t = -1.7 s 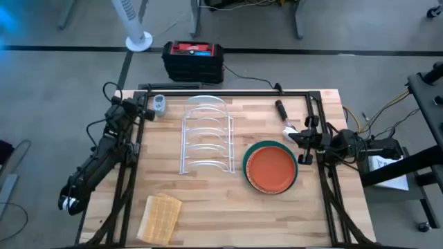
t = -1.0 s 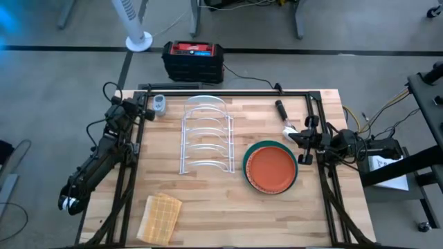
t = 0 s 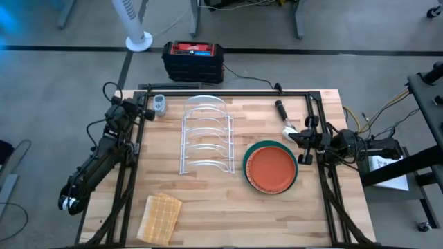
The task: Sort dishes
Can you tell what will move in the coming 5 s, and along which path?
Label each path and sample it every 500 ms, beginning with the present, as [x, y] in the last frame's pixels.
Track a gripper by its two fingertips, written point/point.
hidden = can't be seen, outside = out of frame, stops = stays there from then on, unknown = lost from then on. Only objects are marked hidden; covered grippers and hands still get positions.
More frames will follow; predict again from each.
robot's left gripper: [143, 96]/[143, 96] [143, 96]/[143, 96] [143, 96]/[143, 96] [143, 96]/[143, 96] [143, 96]/[143, 96] [150, 91]/[150, 91] [159, 97]/[159, 97] [174, 92]/[174, 92] [189, 109]/[189, 109] [210, 135]/[210, 135] [211, 134]/[211, 134]
robot's right gripper: [289, 134]/[289, 134] [289, 134]/[289, 134] [289, 134]/[289, 134] [289, 134]/[289, 134] [289, 134]/[289, 134] [290, 129]/[290, 129] [299, 116]/[299, 116] [291, 124]/[291, 124] [280, 122]/[280, 122] [276, 126]/[276, 126] [276, 126]/[276, 126]

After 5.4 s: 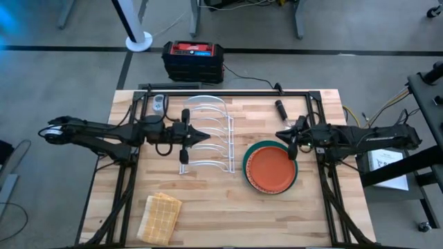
orange plate: [271, 168] [271, 168] [271, 168] [271, 168] [271, 168] [271, 168] [271, 168] [271, 166] [271, 162] [266, 153] [253, 141]
robot's left gripper: [210, 136]/[210, 136] [210, 138]/[210, 138] [204, 130]/[204, 130] [193, 121]/[193, 121] [190, 120]/[190, 120] [190, 120]/[190, 120] [190, 120]/[190, 120] [191, 120]/[191, 120] [190, 118]/[190, 118] [187, 113]/[187, 113] [181, 109]/[181, 109]
robot's right gripper: [276, 136]/[277, 135] [278, 151]/[279, 146] [278, 153]/[279, 148] [277, 151]/[279, 147] [279, 151]/[280, 147] [279, 151]/[280, 148] [279, 150]/[279, 150] [277, 148]/[277, 148] [280, 140]/[280, 140] [277, 131]/[277, 131] [270, 123]/[270, 123]

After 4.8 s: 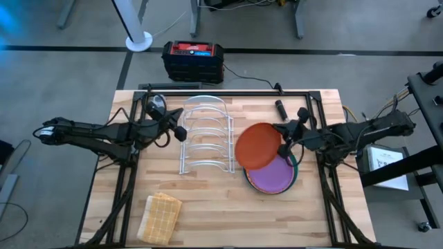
orange plate: [258, 146] [245, 136] [235, 134] [229, 139] [219, 147] [214, 150] stops
robot's right gripper: [272, 125]/[272, 125] [266, 121]/[266, 121] [257, 127]/[257, 127] [254, 132]/[254, 132] [238, 139]/[238, 139] [231, 141]/[231, 141] stops

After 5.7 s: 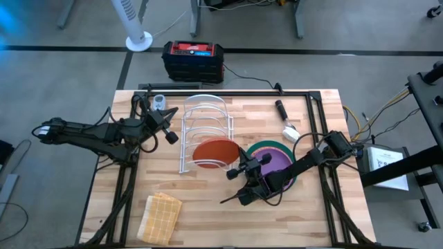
orange plate: [217, 152] [219, 155] [220, 156] [217, 157] [216, 158] [214, 158] stops
robot's right gripper: [240, 148]/[240, 148] [241, 148]/[241, 148] [241, 148]/[241, 148] [238, 150]/[238, 150] [237, 151]/[237, 151] [235, 152]/[238, 150] [232, 153]/[238, 149] [231, 154]/[239, 149] [230, 154]/[240, 148] [231, 151]/[240, 146] [237, 149]/[240, 147]

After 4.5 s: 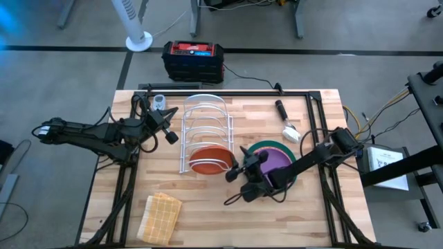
robot's right gripper: [231, 151]/[240, 146] [237, 149]/[240, 147] [240, 153]/[240, 153] [238, 155]/[238, 155] [236, 154]/[236, 154] [235, 154]/[235, 154] [236, 151]/[236, 151] [233, 152]/[233, 152] [231, 152]/[231, 152] stops

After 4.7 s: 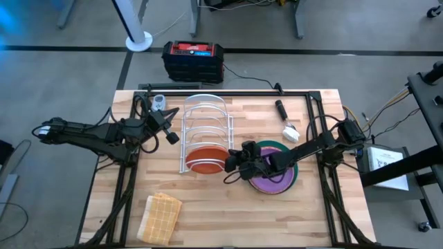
robot's left gripper: [179, 109]/[179, 109] [179, 109]/[179, 109] [179, 109]/[179, 109] [181, 117]/[181, 117] [189, 126]/[189, 126] [194, 122]/[194, 122] [196, 120]/[196, 120] stops
robot's right gripper: [229, 150]/[229, 150] [228, 151]/[228, 151] [244, 149]/[244, 149] [266, 143]/[266, 143] [272, 157]/[272, 157] [281, 156]/[281, 156] [279, 146]/[279, 146] [276, 151]/[276, 151] [272, 153]/[272, 148] stops

